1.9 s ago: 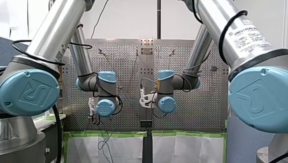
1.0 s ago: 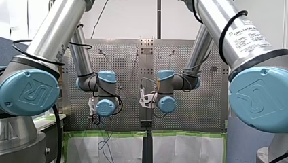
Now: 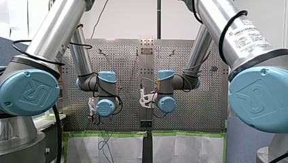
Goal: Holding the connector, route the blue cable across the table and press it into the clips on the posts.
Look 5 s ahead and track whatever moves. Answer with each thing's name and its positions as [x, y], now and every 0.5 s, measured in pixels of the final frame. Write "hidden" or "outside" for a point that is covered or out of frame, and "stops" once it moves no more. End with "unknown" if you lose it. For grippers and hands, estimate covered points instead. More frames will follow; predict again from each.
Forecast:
blue cable with connector: [108, 129] [108, 129] [108, 129] [108, 130] [108, 130] [107, 131] [107, 126] [107, 120] [101, 117] [100, 113] [98, 111]
robot's left gripper: [117, 98] [117, 98] [117, 98] [117, 98] [117, 100] [116, 101] [120, 96] [111, 87] [100, 77] [97, 64] [97, 61]
robot's right gripper: [154, 97] [154, 97] [154, 97] [154, 109] [154, 110] [154, 110] [150, 102] [142, 81] [136, 67] [132, 69] [129, 61]

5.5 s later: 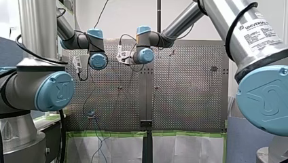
blue cable with connector: [97, 109] [94, 107] [94, 106] [93, 104] [92, 104] [91, 103] [90, 102] [90, 102] [91, 103] [92, 103] [93, 103]
robot's left gripper: [96, 58] [93, 55] [93, 54] [94, 53] [93, 52] [93, 50] [92, 52] [92, 53] [89, 57] [90, 60] [91, 57]
robot's right gripper: [125, 61] [123, 58] [121, 54] [121, 50] [122, 52] [123, 52] [126, 52] [127, 52] stops

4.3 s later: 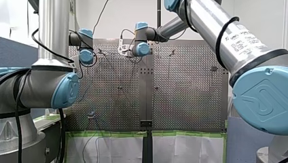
blue cable with connector: [91, 103] [93, 103] [94, 104] [96, 105] [97, 105] [97, 105] [97, 105] [97, 105] [97, 105] [98, 104] [101, 100]
robot's left gripper: [90, 59] [91, 60] [94, 53] [102, 47] [106, 50] [109, 50] [109, 49] [110, 53] [109, 53] [106, 60] [106, 66]
robot's right gripper: [127, 54] [127, 54] [128, 54] [128, 54] [129, 54] [128, 55] [128, 55] [128, 55] [128, 55] [128, 58] [131, 68]

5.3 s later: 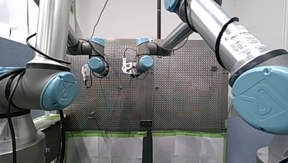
blue cable with connector: [104, 97] [104, 94] [105, 92] [106, 91] [107, 90] [108, 89] [109, 89] stops
robot's left gripper: [106, 71] [106, 82] [106, 81] [108, 86] [109, 88] [110, 87] [110, 87] [109, 89] [110, 84] [109, 85] [110, 88]
robot's right gripper: [132, 74] [134, 82] [134, 84] [134, 85] [137, 85] [138, 87] [139, 91] [143, 90] [146, 89] stops

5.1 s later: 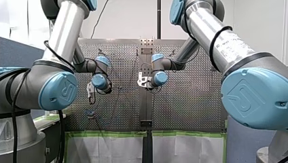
robot's left gripper: [110, 89] [110, 90] [118, 81] [129, 79] [129, 88] [129, 90] [131, 88] [132, 91] [130, 90] [130, 88] [130, 81]
robot's right gripper: [147, 87] [147, 88] [147, 88] [148, 88] [148, 88] [148, 88] [148, 87] [148, 87] [149, 87] [149, 86] [150, 77]

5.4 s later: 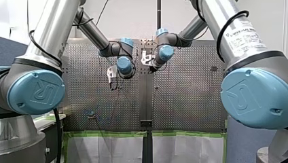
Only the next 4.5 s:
blue cable with connector: [109, 85] [108, 79] [108, 75] [109, 77] stops
robot's left gripper: [130, 74] [130, 62] [128, 46] [130, 49] [128, 52] [129, 53] [128, 52] [127, 55] stops
robot's right gripper: [151, 70] [150, 55] [152, 44] [152, 49] [152, 51] [152, 52] [155, 51] [158, 51] stops

